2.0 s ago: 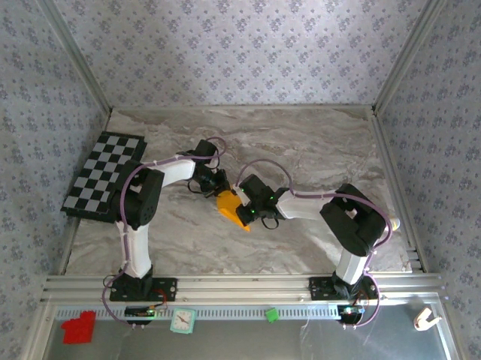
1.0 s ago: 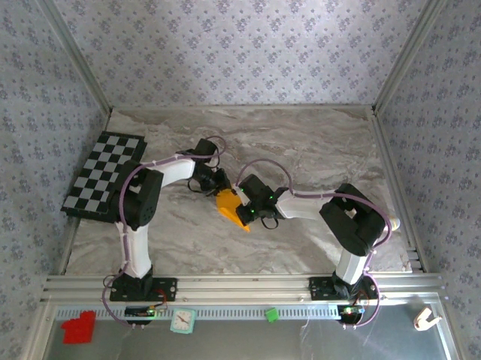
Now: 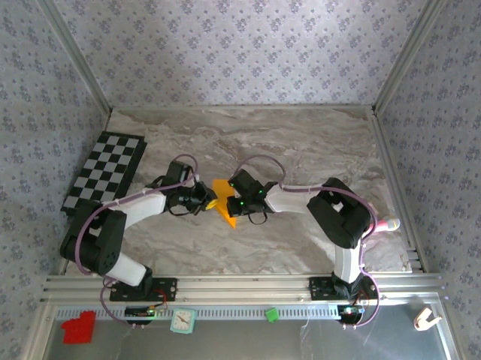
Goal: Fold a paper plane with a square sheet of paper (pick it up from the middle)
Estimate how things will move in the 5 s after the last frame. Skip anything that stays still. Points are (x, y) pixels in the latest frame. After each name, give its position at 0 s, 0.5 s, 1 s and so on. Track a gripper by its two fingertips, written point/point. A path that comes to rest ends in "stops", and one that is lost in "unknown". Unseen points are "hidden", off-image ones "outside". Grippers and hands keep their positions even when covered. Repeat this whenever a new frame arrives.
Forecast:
robot's left gripper: (216, 202)/(218, 200) (222, 206)/(223, 205) (222, 210)/(223, 209) (222, 211)/(223, 210) (217, 191)/(218, 190) (216, 194)/(217, 194) (217, 195)/(218, 194) (217, 194)/(218, 194) (215, 183)/(221, 179) (222, 206)/(224, 204) (225, 209)/(226, 208)

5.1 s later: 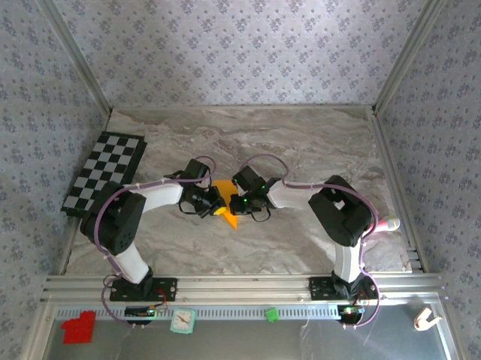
robot's right gripper: (233, 210)/(234, 210) (233, 210)/(234, 210) (233, 210)/(234, 210) (231, 198)/(235, 198) (228, 216)/(230, 215) (229, 220)/(231, 220) (228, 218)/(230, 217) (228, 224)/(230, 224) stops

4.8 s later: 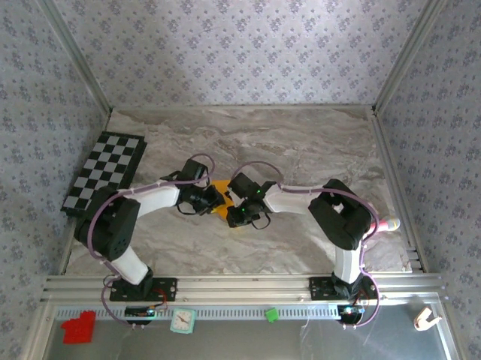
robot's left gripper: (222, 207)/(224, 205) (227, 210)/(228, 210) (224, 213)/(224, 213) (224, 213)/(224, 213) (224, 213)/(224, 213) (224, 213)/(224, 213) (224, 213)/(224, 213) (222, 211)/(222, 210) (219, 207)/(219, 206) (211, 203)/(212, 202) (199, 192)/(201, 191)

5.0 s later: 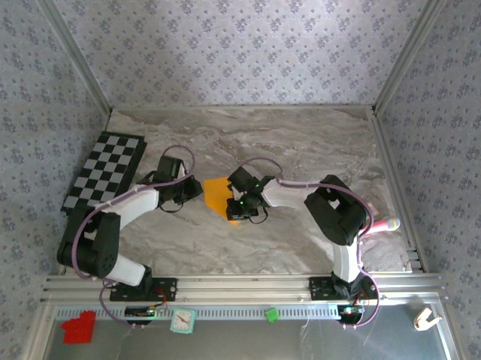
robot's left gripper: (199, 191)/(201, 190) (219, 199)/(220, 199) (217, 203)/(218, 203) (218, 203)/(218, 203) (217, 204)/(217, 203) (216, 201)/(219, 199) (197, 191)/(205, 182) (203, 204)/(211, 195) (208, 202)/(213, 196) (211, 201)/(215, 196) (214, 196)/(217, 193)
robot's right gripper: (232, 218)/(233, 218) (231, 216)/(233, 216) (231, 214)/(233, 214) (225, 211)/(226, 211) (231, 217)/(232, 217) (240, 215)/(242, 215) (227, 202)/(232, 201) (228, 202)/(232, 202) stops

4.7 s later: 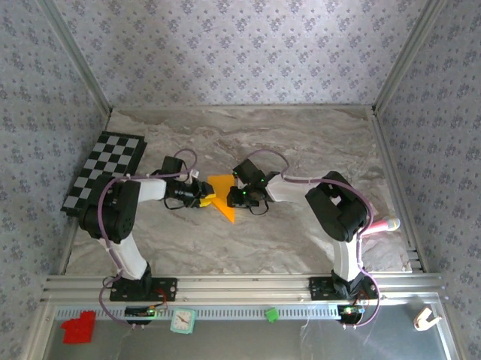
robot's right gripper: (231, 203)/(234, 204) (231, 203)/(235, 203) (238, 195)/(246, 194) (228, 210)/(235, 207) (224, 207)/(230, 204) (227, 208)/(233, 205) (230, 207)/(234, 205) (231, 206)/(236, 202) stops

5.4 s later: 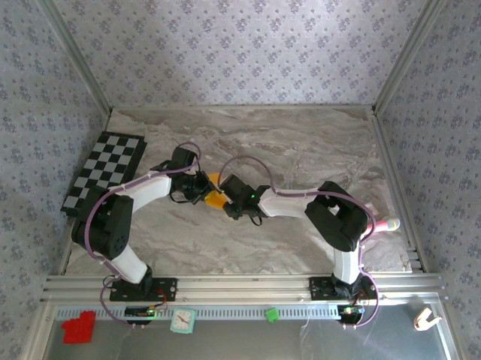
robot's left gripper: (214, 193)/(215, 192) (207, 191)/(211, 187) (196, 198)/(199, 193) (208, 198)/(209, 196) (208, 200)/(209, 199) (208, 200)/(209, 199) (208, 200)/(209, 199) (206, 202)/(208, 200) (206, 200)/(208, 197) (206, 203)/(210, 198) (208, 201)/(213, 195)
robot's right gripper: (231, 207)/(235, 203) (231, 207)/(233, 205) (228, 207)/(231, 205) (228, 205)/(230, 204) (228, 206)/(231, 203) (226, 206)/(231, 203) (227, 206)/(229, 204) (226, 205)/(228, 204) stops

